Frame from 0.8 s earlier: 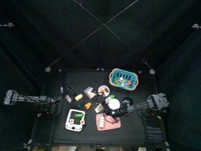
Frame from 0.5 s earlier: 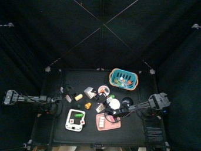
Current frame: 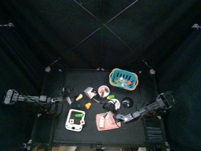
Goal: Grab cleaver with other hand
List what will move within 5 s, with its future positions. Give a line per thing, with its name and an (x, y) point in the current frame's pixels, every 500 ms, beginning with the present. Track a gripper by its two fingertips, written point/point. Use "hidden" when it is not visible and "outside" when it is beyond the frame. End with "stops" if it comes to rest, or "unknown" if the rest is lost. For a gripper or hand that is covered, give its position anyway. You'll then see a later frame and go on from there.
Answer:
toy knife with black handle: (100, 102) (104, 105) (106, 107) (105, 108) (104, 109) (104, 109) (104, 110) (104, 110) (104, 110) (103, 108) (103, 107)
robot's left gripper: (77, 90)/(80, 97) (80, 96)/(81, 104) (82, 102)/(81, 110) (87, 103)/(87, 111) (88, 106)/(87, 114) (90, 106)/(90, 115) (91, 105)/(92, 113) (92, 105)/(93, 114) (91, 102)/(92, 111) (86, 94)/(87, 99) (90, 94)/(90, 101)
robot's right gripper: (102, 107)/(104, 105) (110, 108)/(111, 106) (112, 108)/(113, 106) (110, 110)/(111, 108) (110, 111)/(111, 108) (110, 111)/(111, 108) (110, 112)/(111, 109) (110, 112)/(111, 109) (110, 111)/(111, 109) (110, 109)/(111, 107) (110, 109)/(110, 106)

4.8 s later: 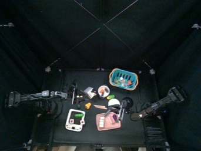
toy knife with black handle: (103, 107) (103, 107) (103, 107) (103, 107) (102, 108) (102, 108) (101, 107) (100, 107) (99, 106) (99, 107) (99, 109)
robot's left gripper: (88, 94)/(88, 100) (90, 94)/(90, 101) (90, 99)/(89, 108) (93, 103)/(92, 111) (94, 103)/(93, 109) (95, 105)/(94, 110) (95, 106)/(95, 108) (94, 106)/(94, 107) (94, 105)/(93, 107) (93, 106)/(93, 108) (93, 108)/(92, 110)
robot's right gripper: (110, 109)/(111, 106) (110, 109)/(110, 106) (110, 109)/(110, 106) (110, 109)/(110, 106) (110, 109)/(110, 106) (109, 109)/(110, 106) (109, 109)/(110, 106) (109, 113)/(111, 105) (110, 112)/(114, 108) (111, 108)/(114, 102) (108, 111)/(110, 103)

